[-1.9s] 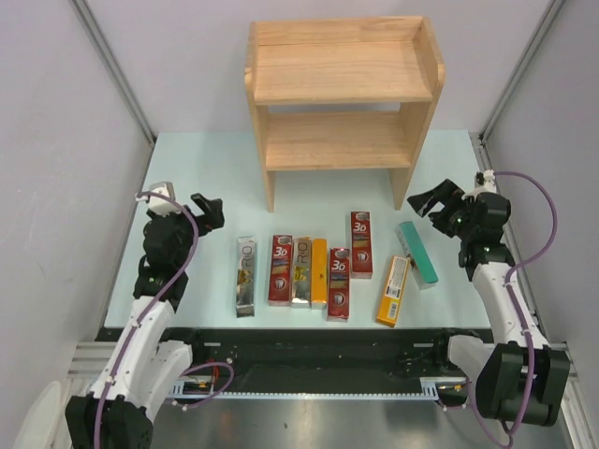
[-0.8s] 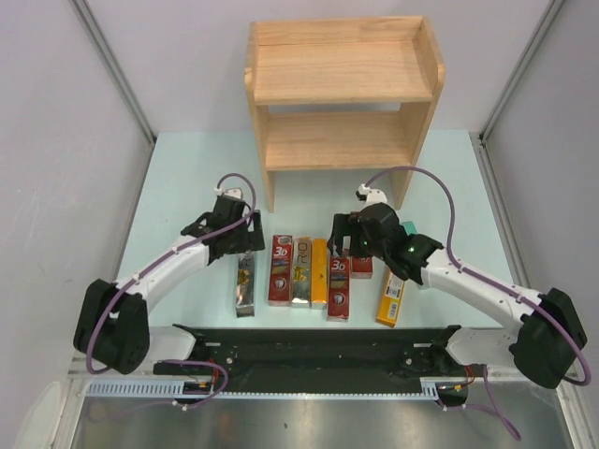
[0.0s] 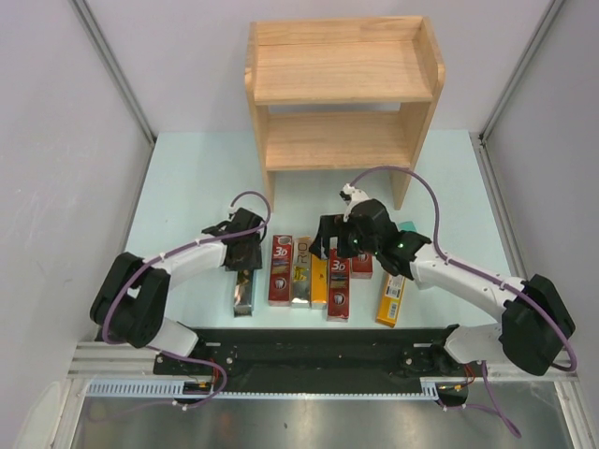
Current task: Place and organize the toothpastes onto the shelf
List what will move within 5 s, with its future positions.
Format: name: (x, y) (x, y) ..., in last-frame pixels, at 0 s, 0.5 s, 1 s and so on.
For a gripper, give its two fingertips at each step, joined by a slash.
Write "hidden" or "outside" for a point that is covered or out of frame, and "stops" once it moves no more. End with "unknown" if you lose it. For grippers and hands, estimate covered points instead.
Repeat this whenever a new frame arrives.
teal and silver toothpaste box: (244, 276) (253, 253) (268, 241) (274, 241) (277, 240) (289, 229) (321, 201) (343, 184) (341, 188) (340, 192) (332, 152)
robot's left gripper: (241, 268)/(257, 266) (250, 242)/(266, 240) (267, 233)/(281, 231) (272, 232)/(286, 230) (269, 230)/(290, 226) (260, 217)/(287, 214) (287, 221)/(305, 230) (313, 219)/(321, 235) (331, 217)/(333, 230) (335, 219)/(335, 226) (334, 217)/(335, 222)
robot's right gripper: (310, 249)/(336, 245) (288, 262)/(311, 255) (266, 257)/(285, 256) (264, 256)/(279, 257) (267, 256)/(275, 257) (278, 245)/(286, 246) (313, 207)/(319, 208) (325, 201)/(330, 202) (323, 203)/(327, 203) (327, 205)/(330, 205) (327, 204)/(335, 203)

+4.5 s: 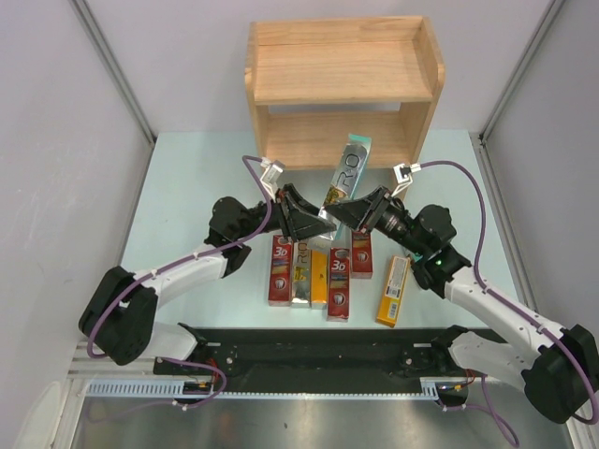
teal and silver toothpaste box: (340, 193) (331, 148) (323, 104) (317, 64) (319, 46) (334, 68) (337, 73) (337, 73) (339, 74) stops
robot's left gripper: (335, 219)/(335, 226) (334, 214)/(335, 220) (333, 170)/(337, 176) (310, 89)/(317, 90) (313, 77)/(320, 74) (310, 76)/(320, 69) (310, 81)/(321, 73) (312, 77)/(330, 71) (322, 88)/(343, 89) (327, 95)/(338, 92) (325, 103)/(330, 95)
robot's right gripper: (327, 205)/(330, 205) (328, 204)/(336, 203) (340, 202)/(350, 200) (343, 203)/(354, 202) (343, 209)/(356, 208) (344, 211)/(357, 210) (346, 209)/(359, 209) (353, 195)/(367, 197) (353, 200)/(367, 202) (353, 202)/(369, 204) (356, 206)/(372, 206)

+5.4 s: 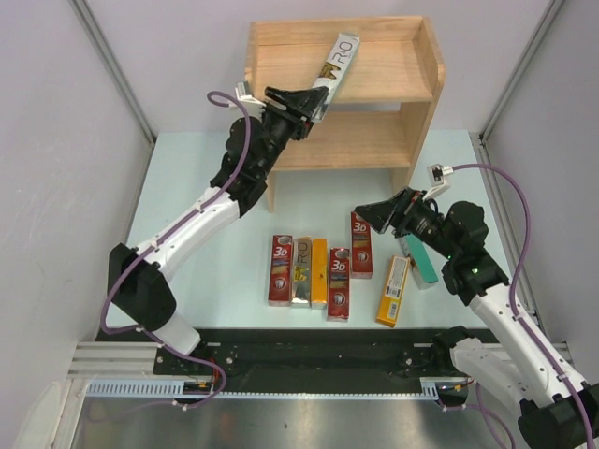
teal and silver toothpaste box: (332, 78) (353, 73) (353, 71) (352, 71) (354, 70) (355, 70) (358, 67) (362, 64) (355, 61) (354, 55) (357, 55)
robot's left gripper: (322, 102)/(326, 88) (345, 92)/(353, 71) (340, 101)/(355, 83) (318, 101)/(340, 88) (294, 132)/(320, 127) (282, 155)/(307, 153) (274, 167)/(299, 166) (274, 176)/(299, 175) (274, 186)/(297, 185) (271, 191)/(295, 190) (270, 196)/(294, 194)
robot's right gripper: (357, 207)/(373, 208) (362, 205)/(378, 206) (367, 192)/(383, 193) (384, 135)/(411, 130) (339, 119)/(377, 111) (337, 101)/(374, 95) (366, 91)/(387, 91) (377, 86)/(388, 90) (376, 80)/(380, 87) (380, 76)/(381, 85) (380, 67)/(382, 83)

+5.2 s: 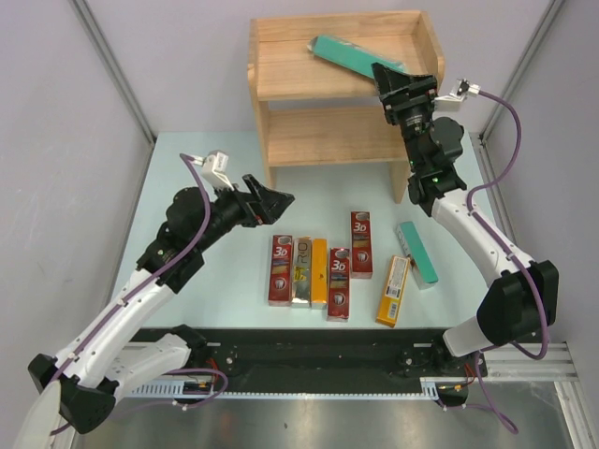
teal and silver toothpaste box: (358, 59) (356, 61) (355, 62) (355, 62) (356, 63) (356, 62) (352, 62) (346, 64) stops
robot's left gripper: (268, 197)/(292, 195) (267, 201)/(291, 199) (268, 192)/(293, 190) (271, 192)/(297, 190) (272, 209)/(297, 206) (271, 213)/(296, 210) (269, 214)/(294, 211) (268, 214)/(293, 211) (266, 215)/(291, 212) (265, 217)/(290, 214) (264, 221)/(289, 217)
robot's right gripper: (376, 65)/(382, 83) (355, 72)/(370, 86) (326, 77)/(345, 85) (354, 45)/(380, 50) (401, 32)/(424, 41) (377, 55)/(401, 61) (363, 66)/(390, 70) (336, 80)/(363, 82) (327, 75)/(356, 77) (335, 78)/(366, 81) (363, 102)/(395, 106)

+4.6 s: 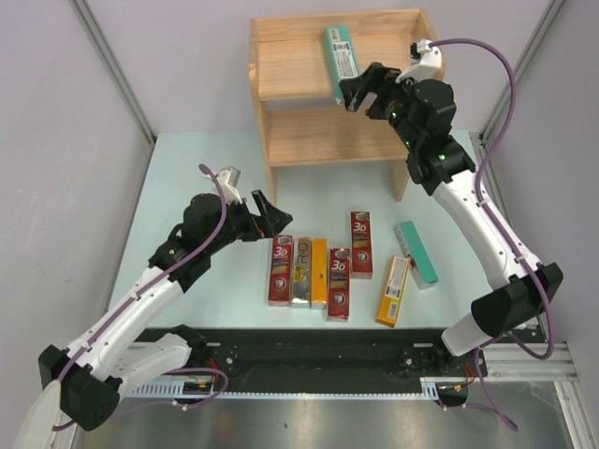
robot's left gripper: (265, 219)/(290, 216) (261, 224)/(288, 220) (255, 247)/(283, 242) (265, 256)/(292, 254) (267, 255)/(291, 253) (266, 256)/(291, 254) (268, 257)/(292, 256) (273, 255)/(291, 256) (261, 255)/(288, 257) (262, 239)/(294, 240) (263, 236)/(295, 237)
robot's right gripper: (343, 82)/(375, 86) (371, 120)/(403, 123) (346, 195)/(377, 194) (346, 230)/(375, 230) (342, 233)/(371, 232) (341, 236)/(369, 235) (341, 237)/(369, 235) (337, 241)/(365, 238) (346, 242)/(376, 241) (397, 237)/(427, 245) (398, 248)/(420, 254)

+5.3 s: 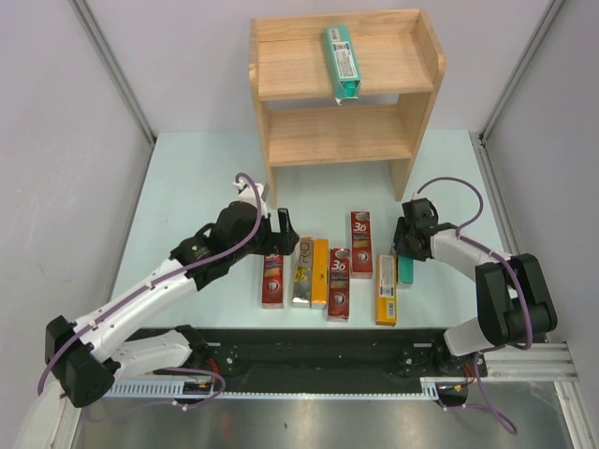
teal and silver toothpaste box: (404, 254) (384, 243) (357, 242) (338, 249) (333, 251) (323, 246) (310, 238) (305, 232) (307, 229) (315, 216) (310, 174)
robot's left gripper: (267, 234)/(298, 237) (293, 236)/(320, 242) (317, 227)/(334, 234) (329, 223)/(336, 239) (331, 231)/(332, 238) (318, 221)/(319, 227) (303, 215)/(303, 219) (301, 208)/(300, 212) (301, 203)/(299, 215) (264, 198)/(280, 213) (256, 209)/(277, 217)
robot's right gripper: (395, 252)/(408, 255) (380, 237)/(391, 240) (346, 244)/(351, 242) (328, 254)/(330, 249) (324, 256)/(325, 250) (325, 250)/(329, 242) (325, 252)/(329, 244) (325, 258)/(328, 251) (327, 258)/(329, 253) (338, 245)/(341, 241) (332, 210)/(334, 206)

